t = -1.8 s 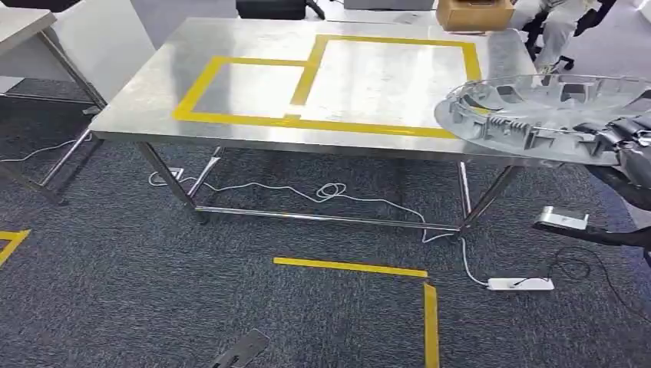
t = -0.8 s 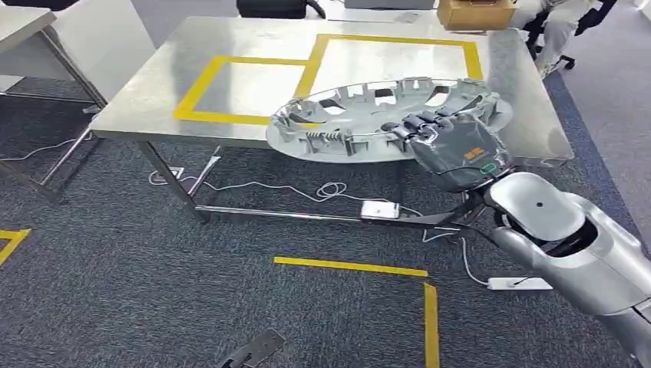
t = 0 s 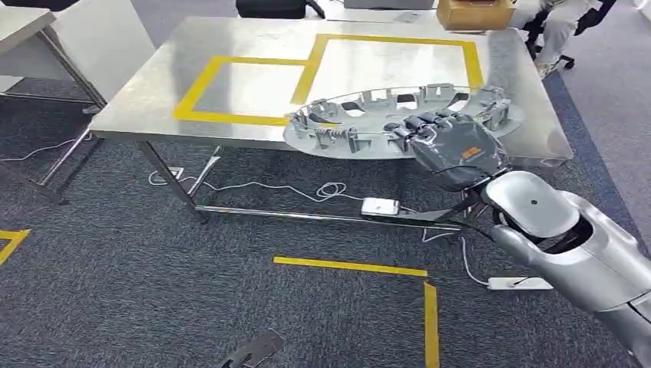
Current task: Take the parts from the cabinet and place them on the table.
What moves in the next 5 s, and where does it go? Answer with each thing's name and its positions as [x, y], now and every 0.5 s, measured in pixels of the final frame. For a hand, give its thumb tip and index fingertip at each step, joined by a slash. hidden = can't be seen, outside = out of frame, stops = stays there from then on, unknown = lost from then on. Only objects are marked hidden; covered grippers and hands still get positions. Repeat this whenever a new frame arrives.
grey plastic hubcap: [404, 122] [427, 117] [428, 116] [421, 118] [414, 121] [408, 124] [407, 127] [400, 121] [416, 118] [413, 120] [405, 126]
right robot hand: [409, 150]/[384, 127] [429, 144]/[406, 121] [432, 144]/[409, 121] [430, 147]/[407, 123] [429, 149]/[405, 125] [428, 151]/[405, 127] [429, 152]/[407, 128] [425, 149]/[402, 125] [433, 145]/[412, 122] [436, 146]/[414, 123] [425, 151]/[402, 129]

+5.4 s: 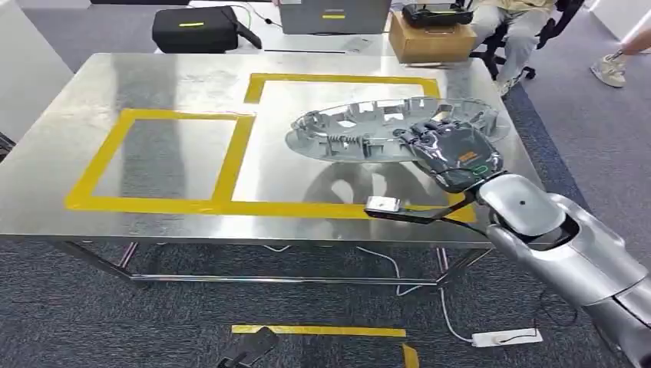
grey plastic hubcap: [399, 131] [372, 143] [375, 146] [390, 145] [395, 145] [395, 145] [395, 145] [394, 149] [393, 152] [390, 159] [387, 166]
right robot hand: [415, 156]/[393, 133] [390, 167]/[367, 145] [394, 169]/[372, 146] [407, 166]/[386, 144] [412, 166]/[391, 143] [412, 166]/[391, 143] [413, 167]/[392, 145] [412, 173]/[393, 151] [412, 179]/[394, 157] [399, 188]/[380, 168] [386, 197]/[366, 180]

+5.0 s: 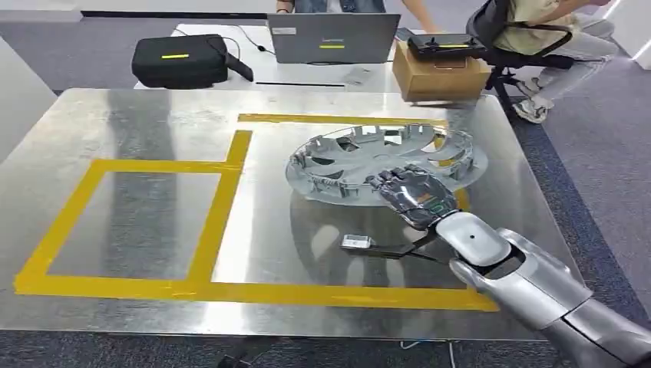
grey plastic hubcap: [387, 166] [383, 167] [380, 167] [378, 168] [377, 167] [376, 168] [377, 169] [377, 169] [376, 170] [376, 171] [373, 177]
right robot hand: [386, 197]/[366, 180] [381, 199]/[360, 181] [376, 201]/[355, 182] [375, 201]/[352, 183] [377, 202]/[354, 183] [375, 203]/[345, 175] [374, 204]/[342, 172] [374, 204]/[342, 172] [373, 204]/[341, 172] [370, 206]/[339, 173] [348, 217]/[314, 185]

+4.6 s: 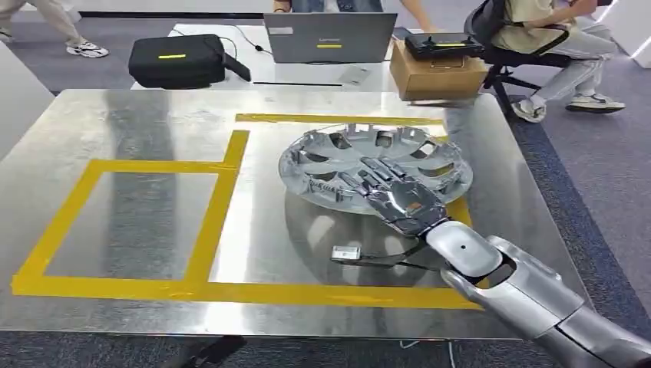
grey plastic hubcap: [376, 171] [372, 178] [368, 184] [368, 184] [369, 184] [372, 186] [370, 188] stops
right robot hand: [369, 206]/[339, 174] [343, 219]/[308, 187] [316, 233]/[274, 200] [308, 237]/[260, 200] [350, 229]/[306, 191] [545, 216]/[514, 167] [649, 236]/[631, 178] outside outside outside outside

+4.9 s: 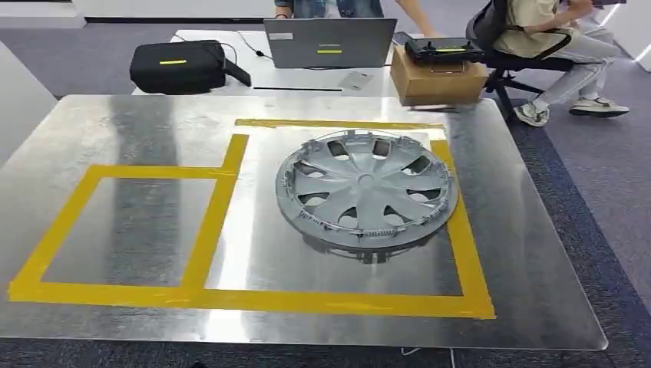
grey plastic hubcap: [366, 190] [366, 190] [366, 190] [367, 190] [368, 191] [368, 192] [356, 188] [366, 175] [354, 156] [367, 138] [365, 117]

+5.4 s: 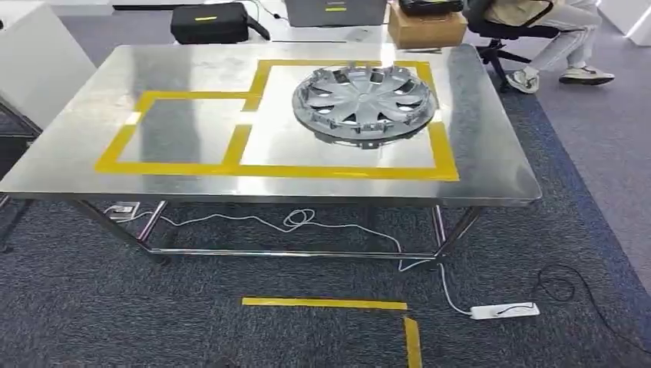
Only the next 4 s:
grey plastic hubcap: [364, 103] [371, 90] [364, 79] [363, 73] [370, 68] [374, 64] [371, 58] [369, 52] [366, 46]

